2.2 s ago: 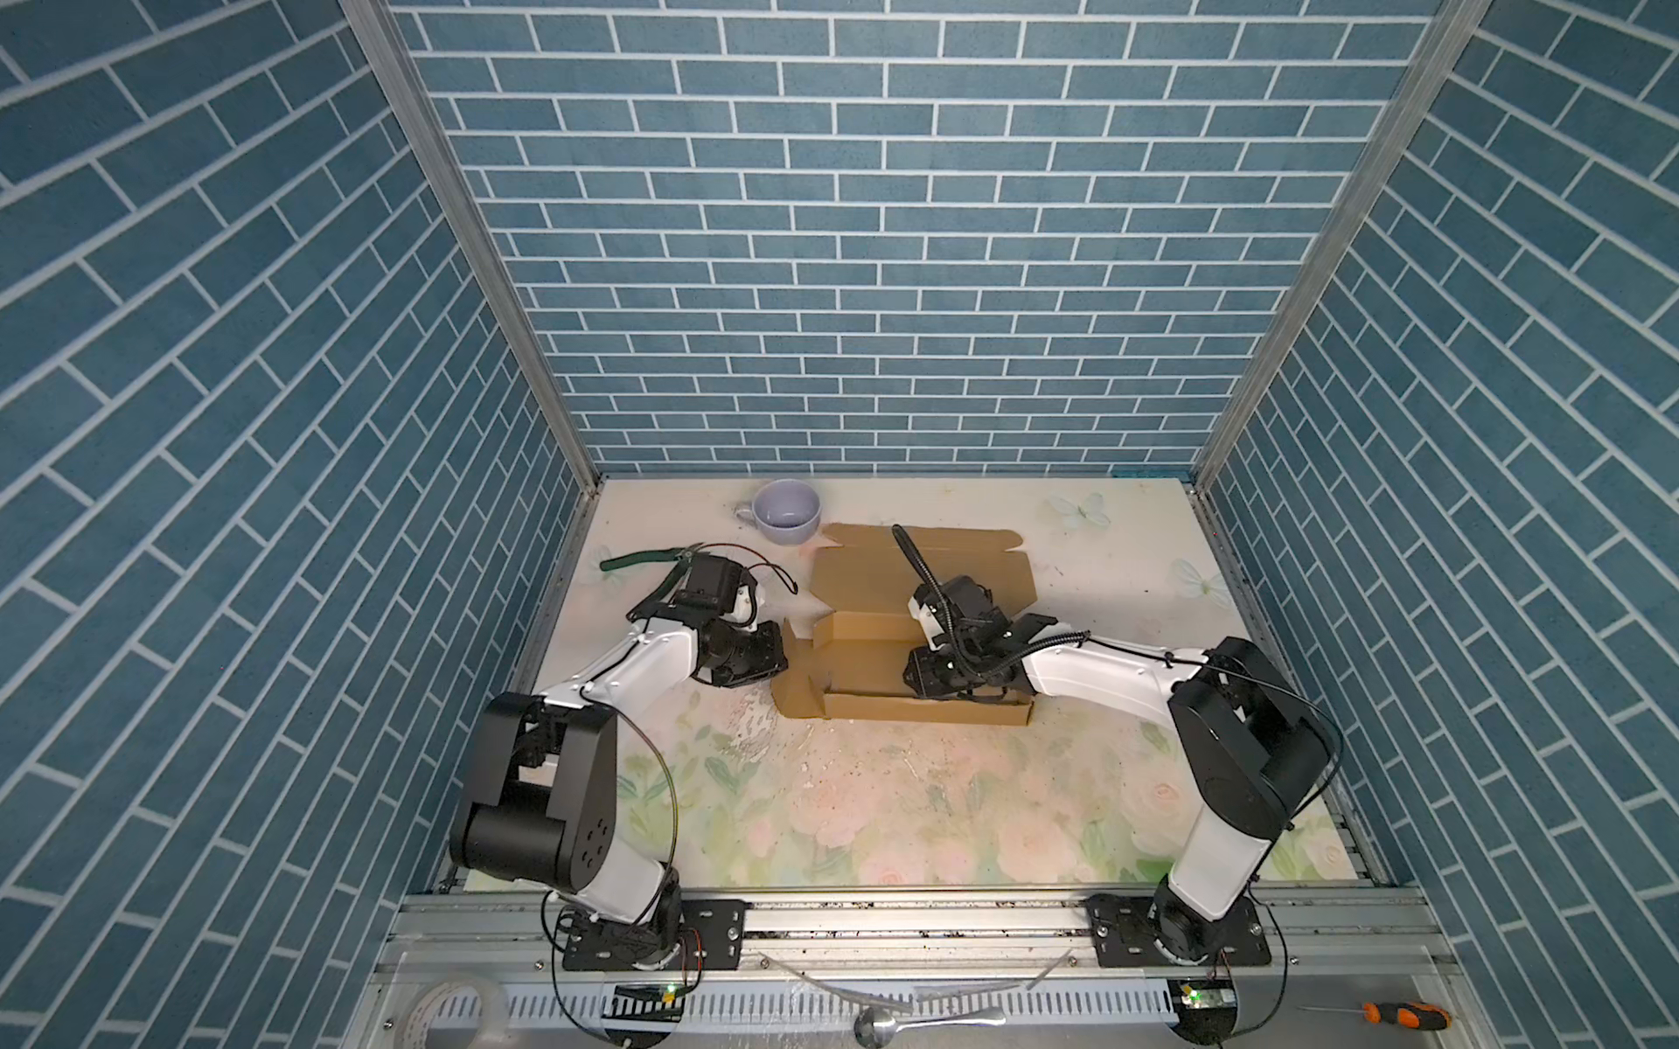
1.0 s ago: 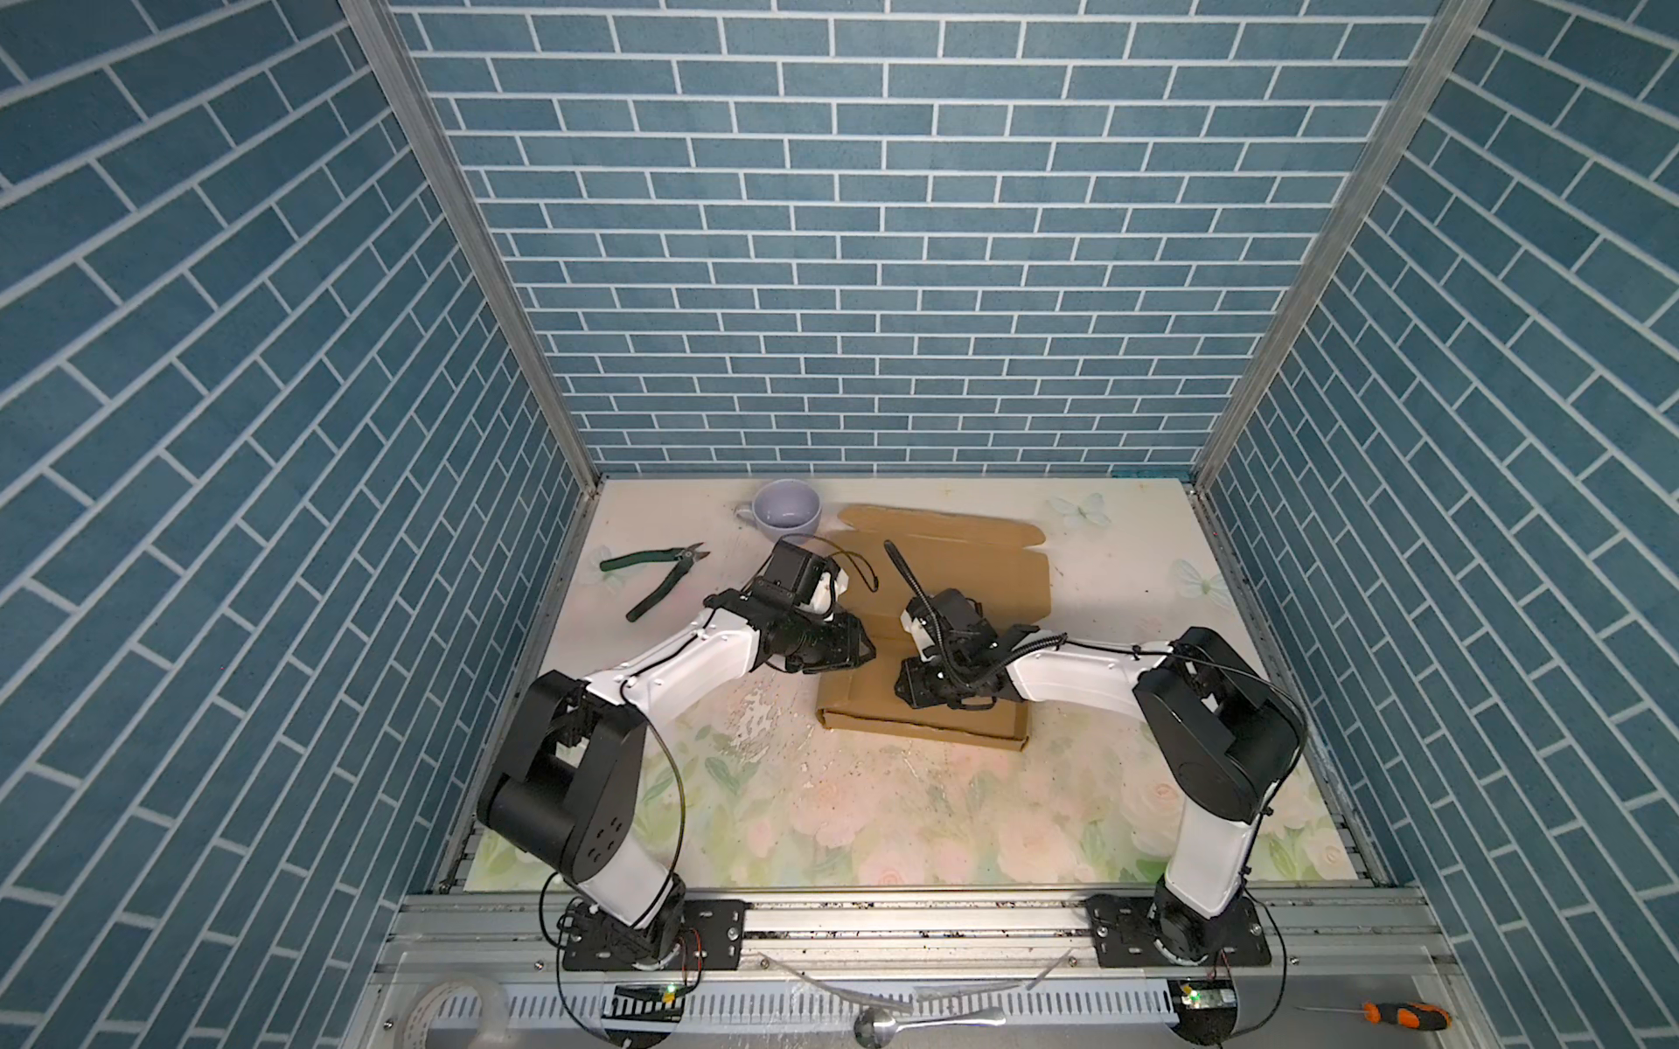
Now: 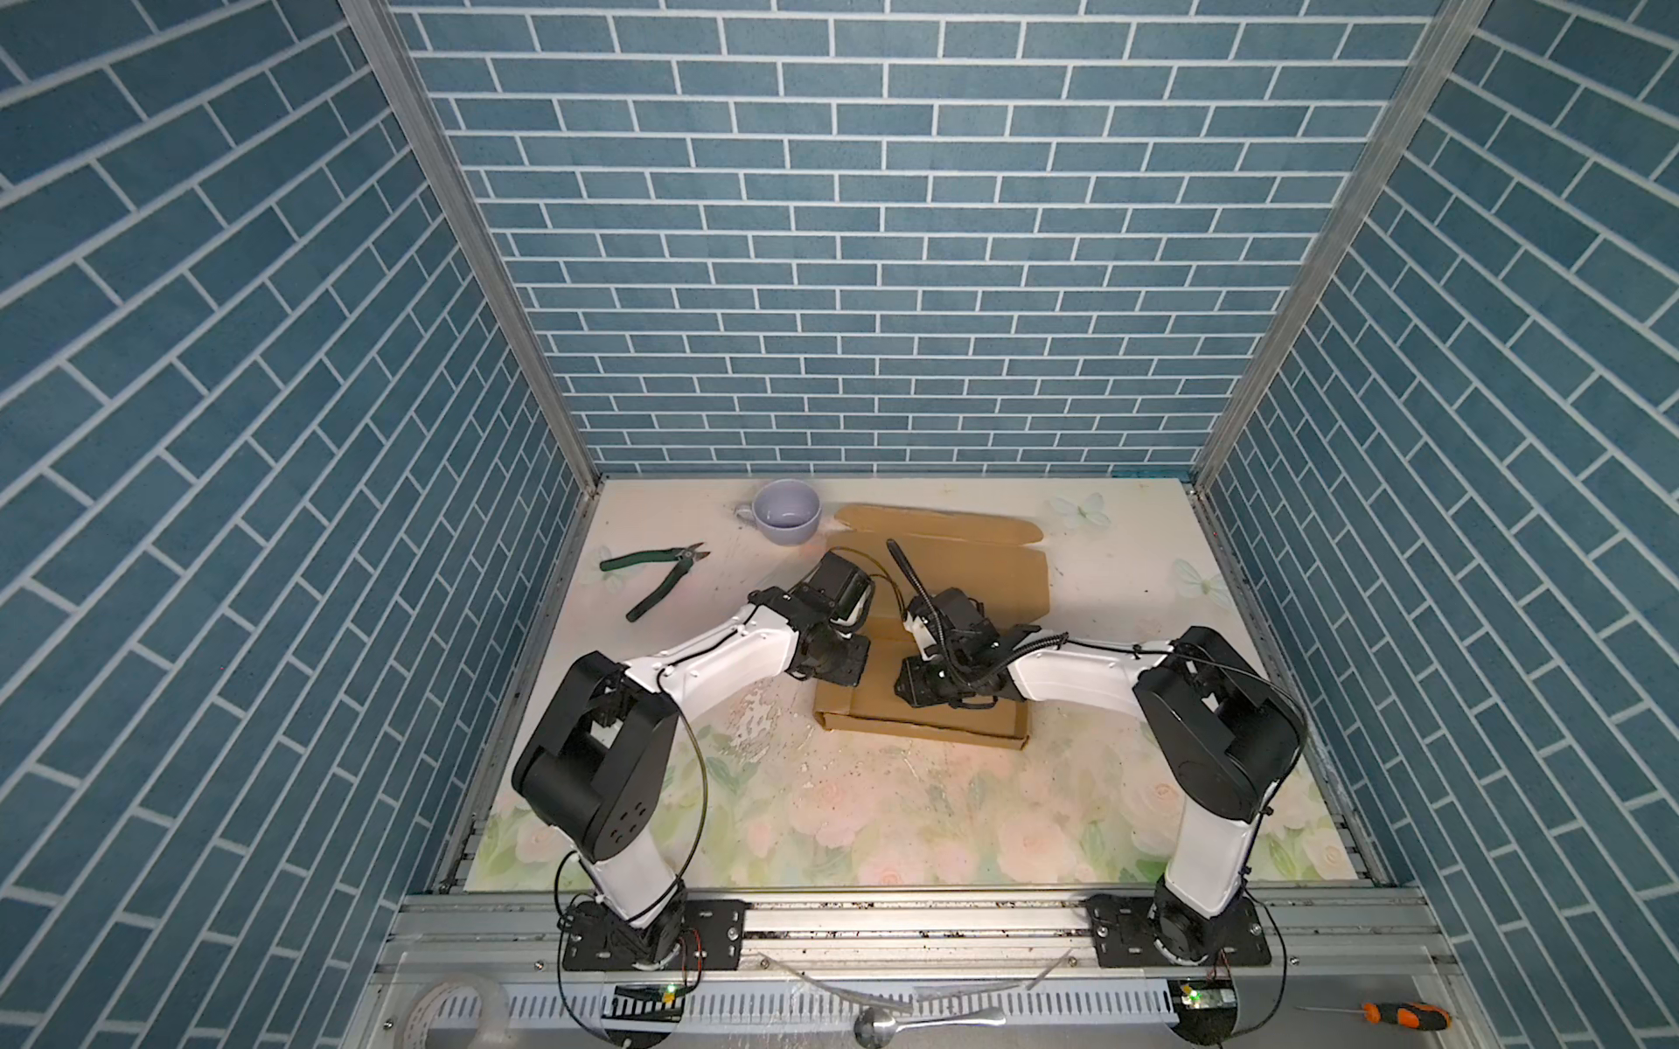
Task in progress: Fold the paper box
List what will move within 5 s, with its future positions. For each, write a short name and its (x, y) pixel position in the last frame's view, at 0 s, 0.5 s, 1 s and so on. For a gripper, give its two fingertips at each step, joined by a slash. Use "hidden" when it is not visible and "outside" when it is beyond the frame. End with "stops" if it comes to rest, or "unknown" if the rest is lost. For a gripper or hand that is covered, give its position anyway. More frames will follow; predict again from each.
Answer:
robot's left gripper: (836, 662)/(849, 666) (808, 660)/(843, 671) (821, 682)/(835, 684) (822, 678)/(827, 680) (811, 663)/(835, 668) (821, 645)/(835, 649) (828, 644)/(831, 645) (806, 642)/(833, 650) (813, 625)/(843, 631) (809, 658)/(835, 662) (812, 655)/(837, 659)
robot's right gripper: (895, 690)/(911, 688) (894, 691)/(910, 688) (893, 690)/(908, 688) (894, 690)/(909, 688) (894, 689)/(908, 688) (894, 689)/(908, 688) (893, 689)/(909, 687) (917, 667)/(937, 666) (932, 625)/(953, 626) (1047, 551)/(1082, 570) (1023, 570)/(1037, 580)

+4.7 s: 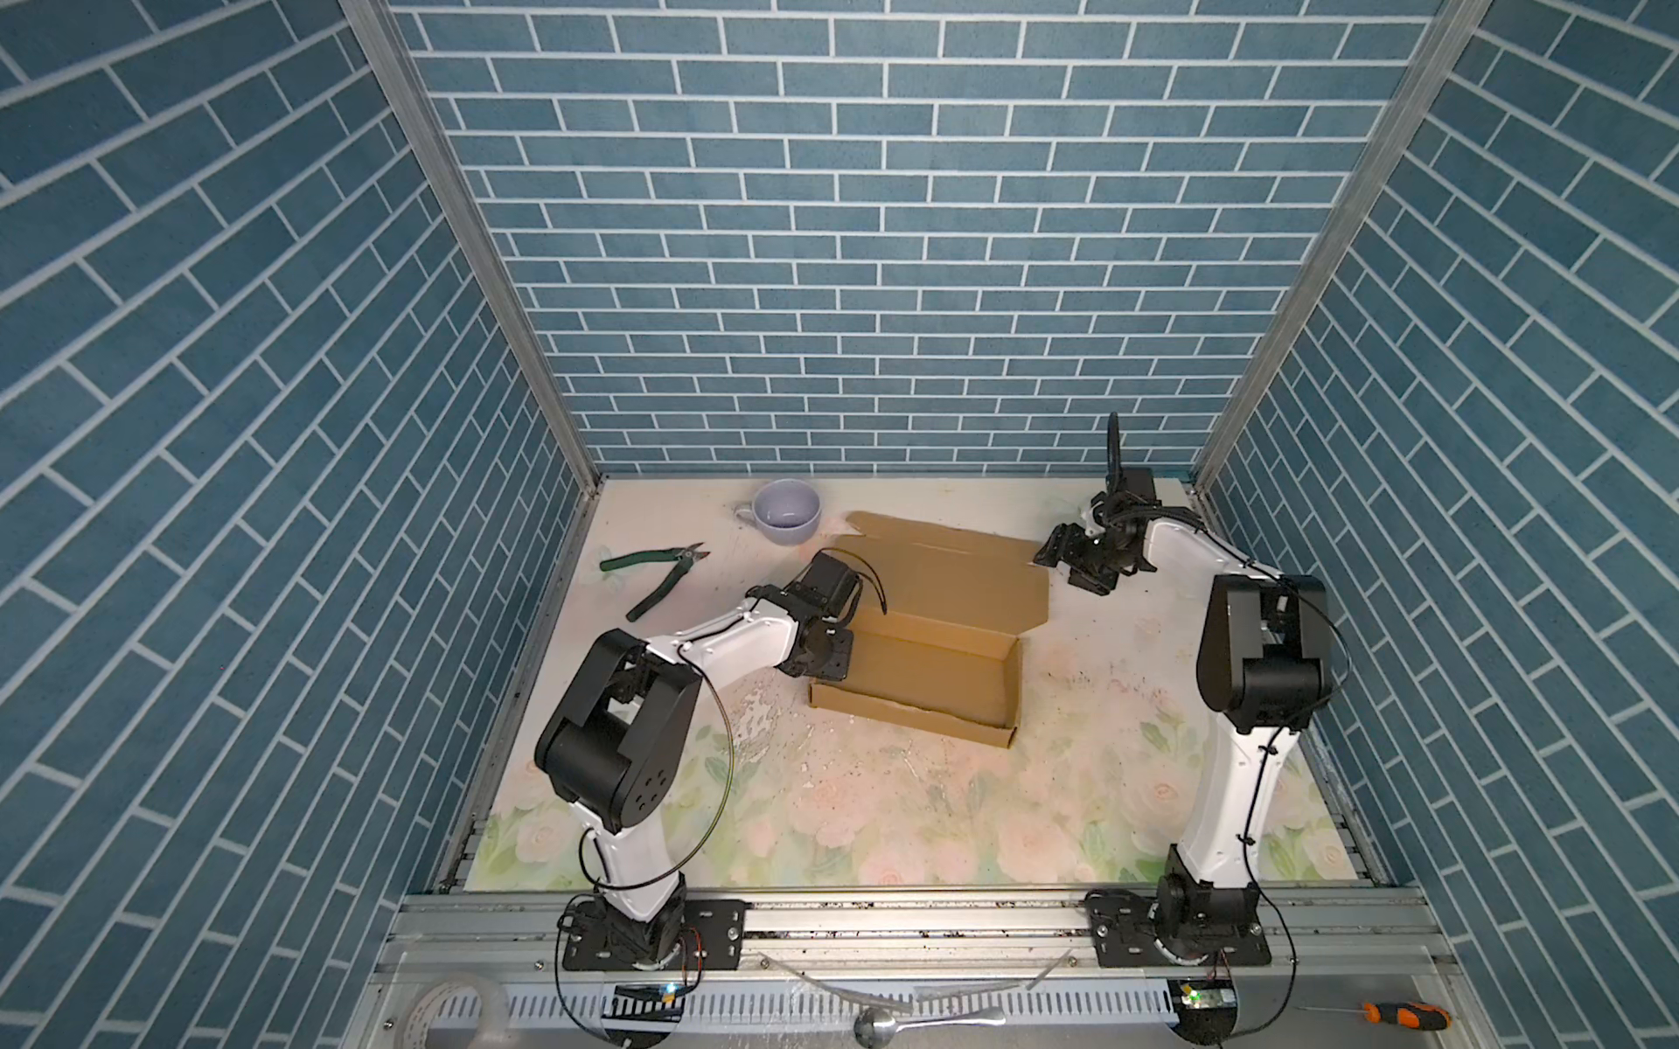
brown cardboard box: (926, 632) (926, 632) (930, 620) (926, 616) (919, 615) (914, 614) (922, 614) (926, 618) (936, 634) (945, 653) (947, 658)
robot's left gripper: (810, 659)/(836, 663) (812, 655)/(837, 658) (806, 633)/(836, 638) (733, 557)/(769, 548) (773, 535)/(802, 531) (790, 561)/(806, 559) (809, 556)/(811, 556) (814, 566)/(815, 567) (826, 584)/(828, 585) (837, 606)/(839, 607) (839, 609)/(841, 609)
robot's right gripper: (1036, 559)/(1067, 578) (1023, 569)/(1031, 575) (1027, 556)/(1028, 557) (1017, 531)/(1018, 531) (1005, 521)/(1005, 521) (998, 522)/(999, 522) (1004, 530)/(1005, 530) (1013, 534)/(1014, 534) (1029, 554)/(1030, 554) (1036, 577)/(1037, 577) (1033, 600)/(1045, 600)

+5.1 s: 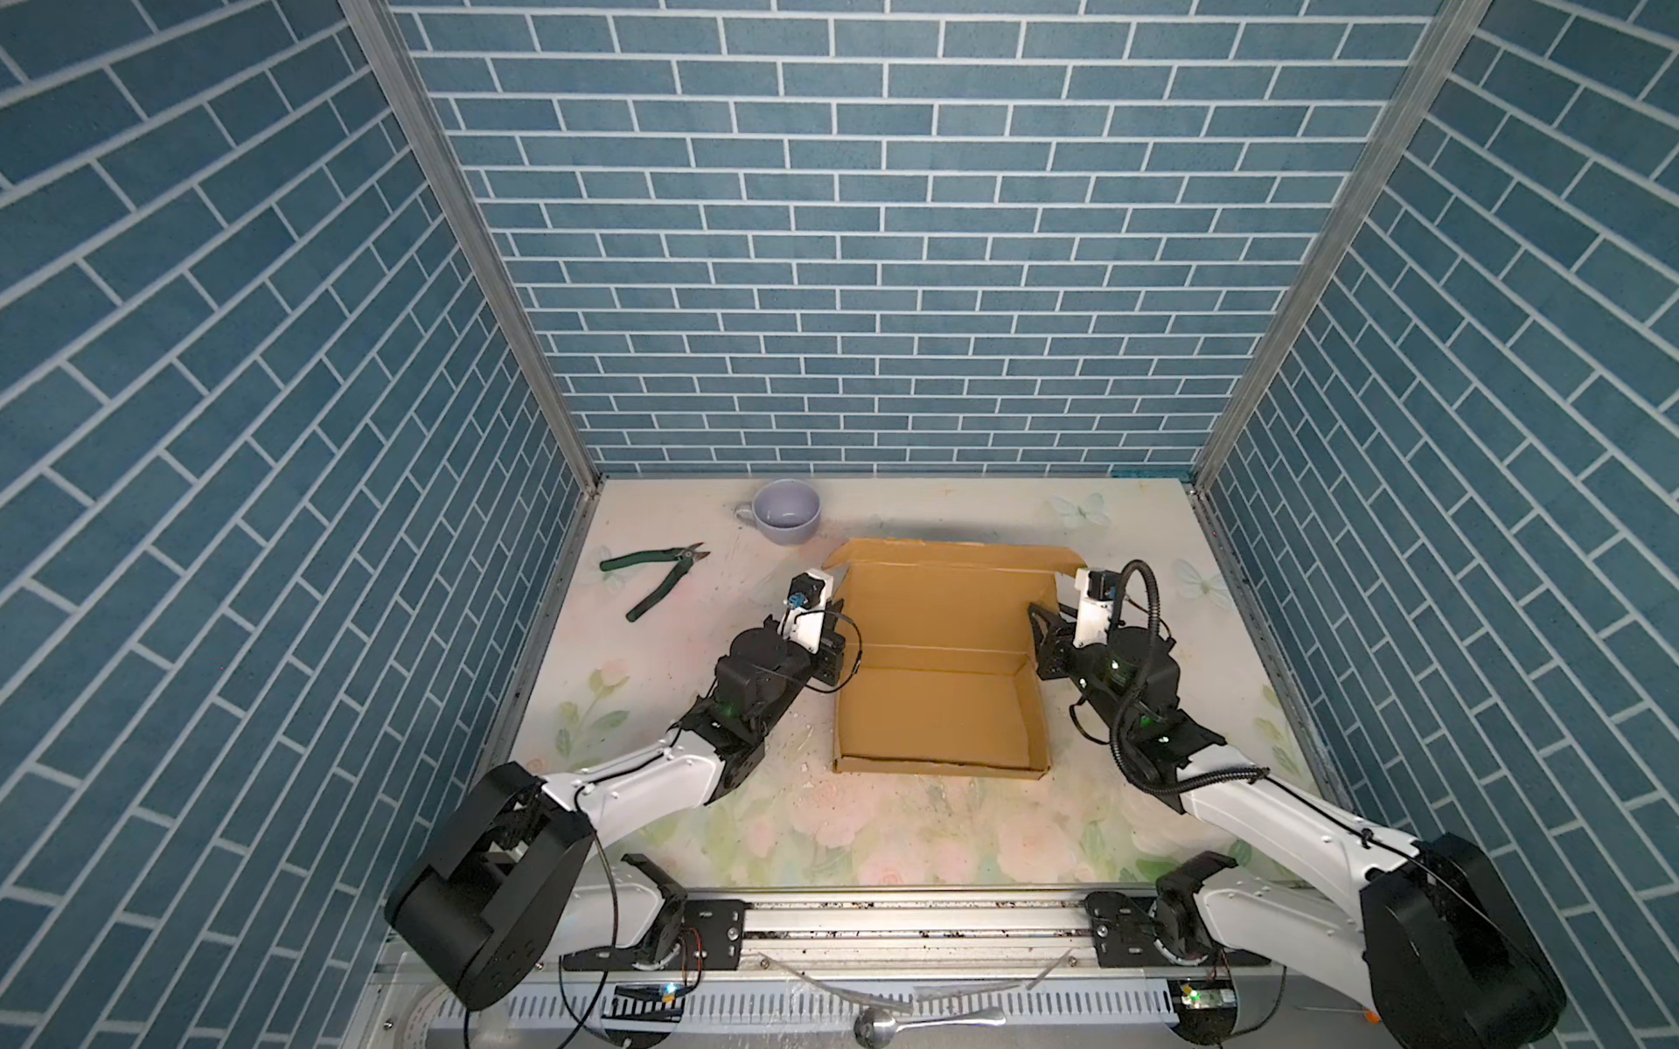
brown cardboard box: (947, 658) (952, 663) (950, 663) (935, 673) (924, 683) (919, 684) (921, 680) (926, 678) (932, 684) (939, 703) (941, 705)
robot's left gripper: (840, 602)/(842, 603) (848, 600)/(850, 601) (849, 600)/(851, 601) (837, 602)/(839, 603) (821, 617)/(823, 617) (774, 603)/(808, 614) (786, 607)/(817, 623) (811, 613)/(817, 617) (824, 609)/(826, 609) (837, 632)/(839, 633) (834, 636)/(837, 636)
robot's right gripper: (1030, 607)/(1048, 605) (1041, 612)/(1069, 611) (1051, 623)/(1057, 623) (1039, 637)/(1039, 637) (1026, 643)/(1027, 643) (1022, 640)/(1023, 640) (1022, 631)/(1023, 631) (1021, 629)/(1022, 629) (1028, 608)/(1029, 607) (1041, 648)/(1042, 648) (1038, 651)/(1039, 651)

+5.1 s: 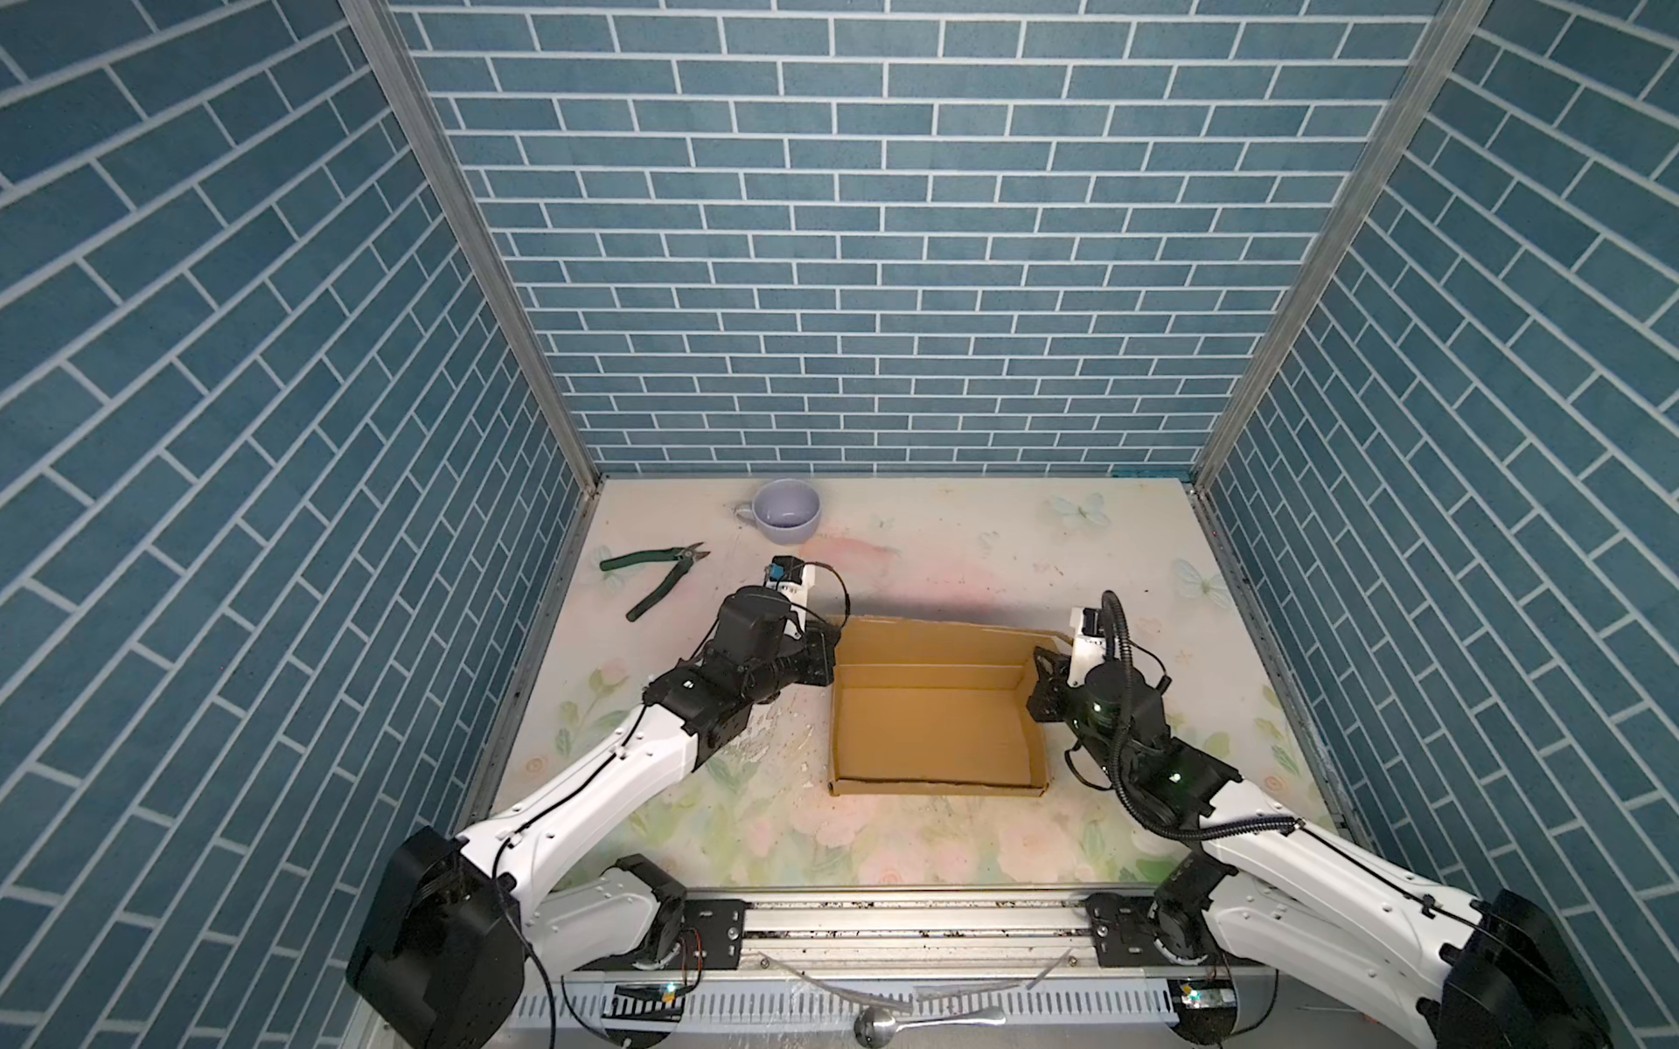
robot's left gripper: (837, 632)/(839, 633) (837, 662)/(847, 662) (816, 686)/(845, 688) (808, 656)/(840, 659) (837, 650)/(846, 651) (855, 657)/(857, 657) (809, 625)/(843, 634) (804, 588)/(838, 597) (836, 597)/(844, 600) (839, 618)/(841, 618) (844, 637)/(846, 637)

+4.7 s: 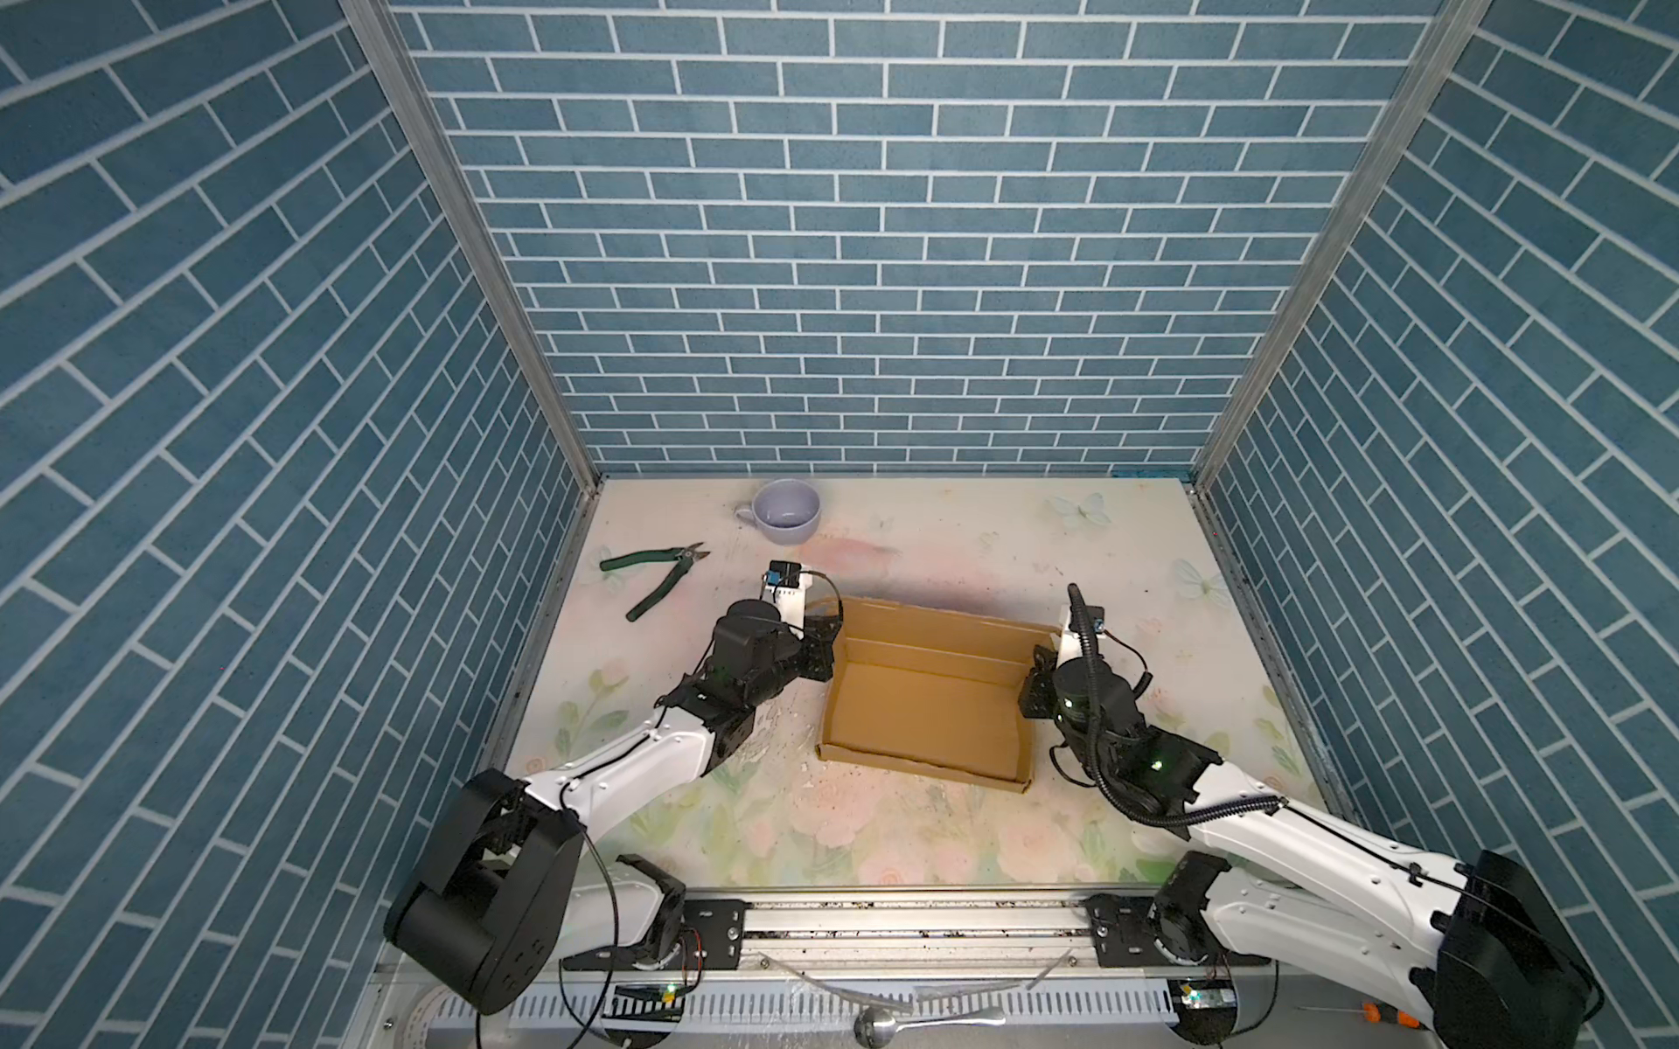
brown cardboard box: (934, 692) (945, 703) (956, 714) (960, 726) (949, 738) (937, 730) (937, 710) (942, 694) stops
robot's left gripper: (839, 621)/(842, 622) (848, 641)/(850, 641) (857, 660)/(860, 661) (858, 676)/(861, 677) (846, 689)/(848, 690) (827, 686)/(829, 687) (829, 672)/(831, 673) (836, 668)/(838, 670) (835, 671)/(843, 675) (817, 662)/(850, 679) (803, 675)/(843, 699)
robot's right gripper: (1036, 650)/(1037, 650) (1046, 659)/(1048, 660) (1054, 673)/(1055, 673) (1058, 683)/(1061, 683) (1033, 719)/(1055, 718) (1021, 744)/(1047, 737) (1032, 717)/(1060, 704) (1003, 656)/(1023, 652) (979, 607)/(997, 603) (958, 651)/(974, 649) (952, 657)/(967, 655)

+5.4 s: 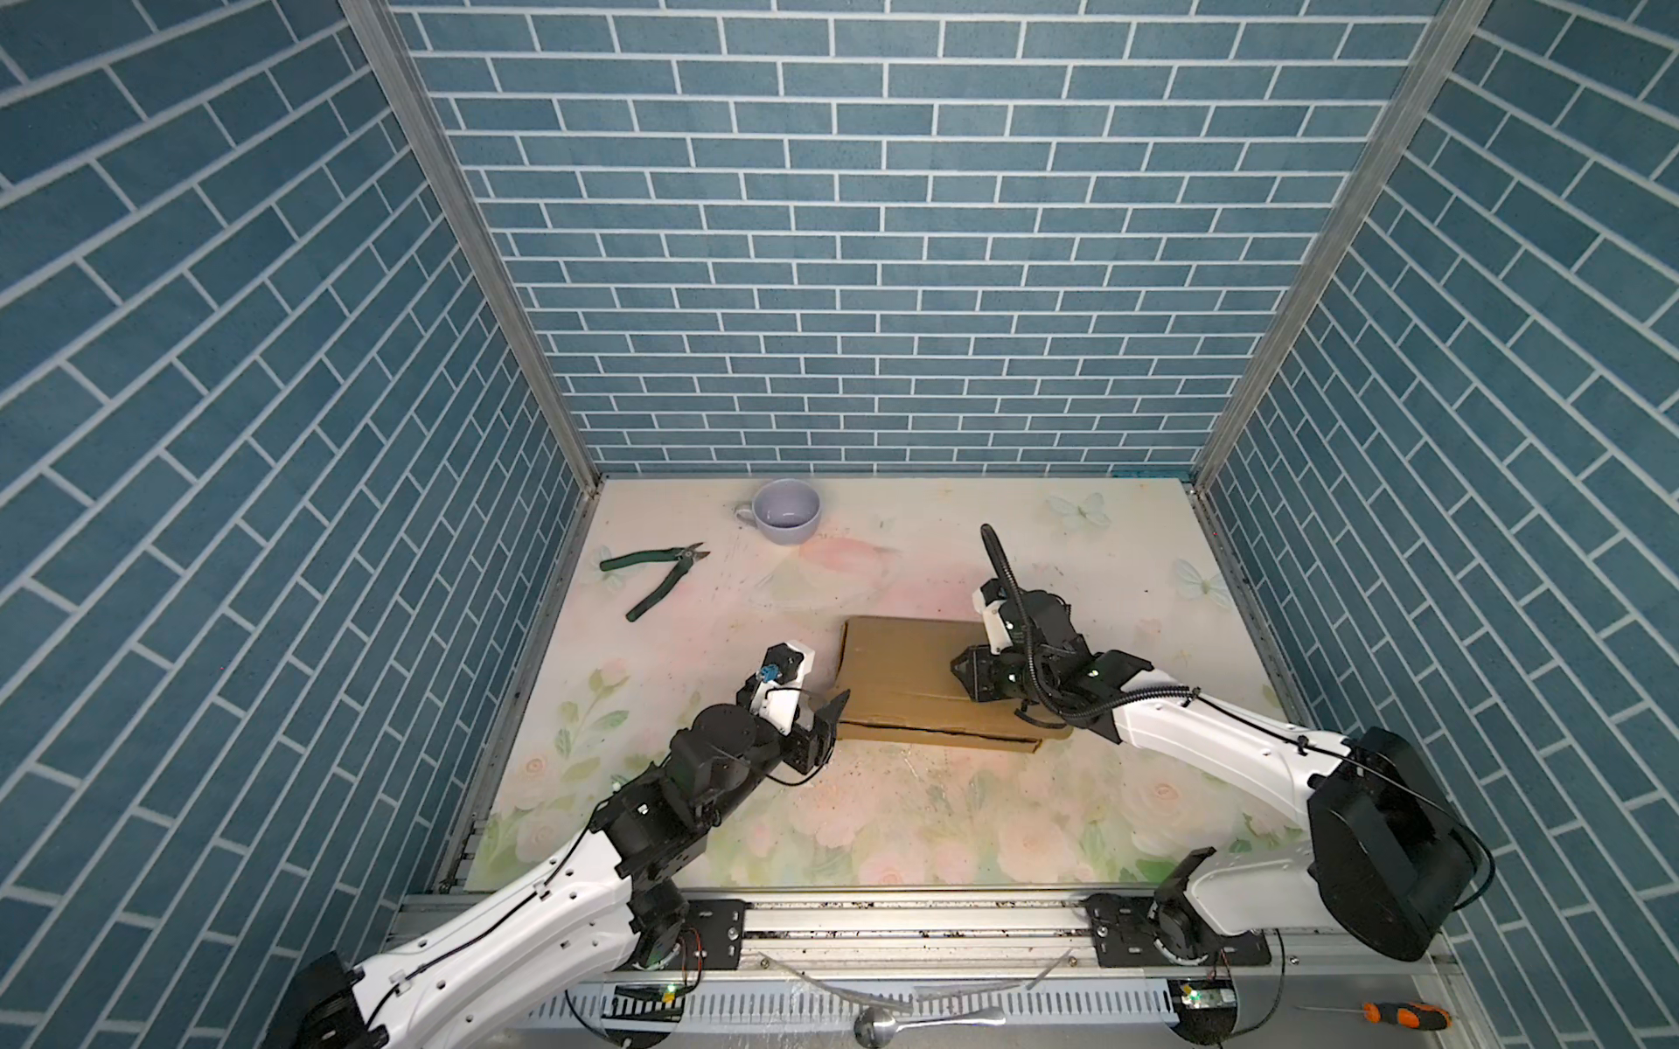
robot's left gripper: (807, 669)/(848, 694) (853, 654)/(883, 671) (818, 634)/(858, 640) (827, 665)/(864, 665) (839, 684)/(864, 683) (837, 700)/(859, 702) (835, 700)/(858, 701) (824, 674)/(853, 678) (845, 692)/(868, 694) (840, 689)/(868, 691) (817, 669)/(856, 670)
robot's right gripper: (952, 667)/(967, 665) (956, 671)/(971, 670) (1009, 672)/(1037, 675) (1012, 707)/(1045, 722) (1009, 721)/(1034, 734) (1015, 722)/(1042, 731) (999, 698)/(1022, 702) (990, 708)/(1008, 711) (967, 711)/(986, 712) (960, 709)/(986, 713) (1015, 691)/(1052, 705)

